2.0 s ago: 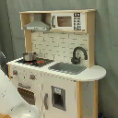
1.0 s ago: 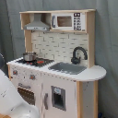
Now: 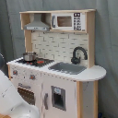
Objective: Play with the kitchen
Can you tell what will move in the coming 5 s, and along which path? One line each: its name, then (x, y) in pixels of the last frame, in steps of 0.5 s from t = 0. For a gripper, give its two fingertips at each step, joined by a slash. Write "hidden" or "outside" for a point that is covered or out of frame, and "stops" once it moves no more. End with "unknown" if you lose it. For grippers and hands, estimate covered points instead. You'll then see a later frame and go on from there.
white toy oven door with window: (27, 99) (27, 99) (27, 99) (27, 99) (27, 99) (27, 99) (27, 99) (27, 99) (26, 100) (23, 101) (19, 102)
robot gripper: (11, 87)/(11, 97) (12, 87)/(12, 97) (14, 86)/(14, 96) (16, 85)/(16, 95) (20, 84)/(19, 95) (23, 84)/(23, 95) (27, 83)/(27, 94) (28, 84)/(28, 91) (26, 88)/(26, 90) (22, 89)/(22, 91) (17, 90)/(17, 92)

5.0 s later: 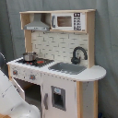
white toy oven door with window: (19, 102) (16, 102) (15, 103) (14, 103) (14, 103) (14, 103) (14, 103) (14, 103) (14, 103) (14, 103) hidden
robot gripper: (17, 90)/(17, 92) (13, 90)/(13, 92) (11, 89)/(11, 94) (9, 87)/(9, 96) (6, 86)/(6, 97) (5, 86)/(5, 97) (4, 86)/(4, 97) outside outside outside outside

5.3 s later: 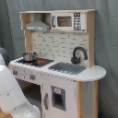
robot gripper: outside outside outside outside outside outside outside outside (12, 75)/(17, 70) (14, 80)/(20, 74) (16, 83)/(23, 77)

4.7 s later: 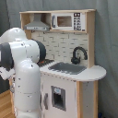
robot gripper: (14, 81)/(21, 76) (17, 83)/(24, 78) (21, 84)/(27, 79) (23, 85)/(28, 80) (25, 87)/(29, 81) (25, 89)/(28, 82) (26, 90)/(28, 83) (26, 91)/(28, 84) (26, 92)/(28, 84) (24, 94)/(26, 86) (21, 96)/(23, 88)

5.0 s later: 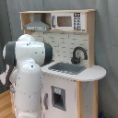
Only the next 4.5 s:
white toy oven door with window: (14, 103) (13, 103) (9, 102) (7, 102) (6, 101) stops
robot gripper: (21, 96)/(23, 88) (16, 98)/(18, 89) (12, 97)/(15, 89) (9, 96)/(12, 88) (6, 94)/(9, 87) (5, 93)/(8, 86) (4, 93)/(8, 85) (5, 92)/(9, 85) (6, 91)/(9, 84) (8, 90)/(10, 83)

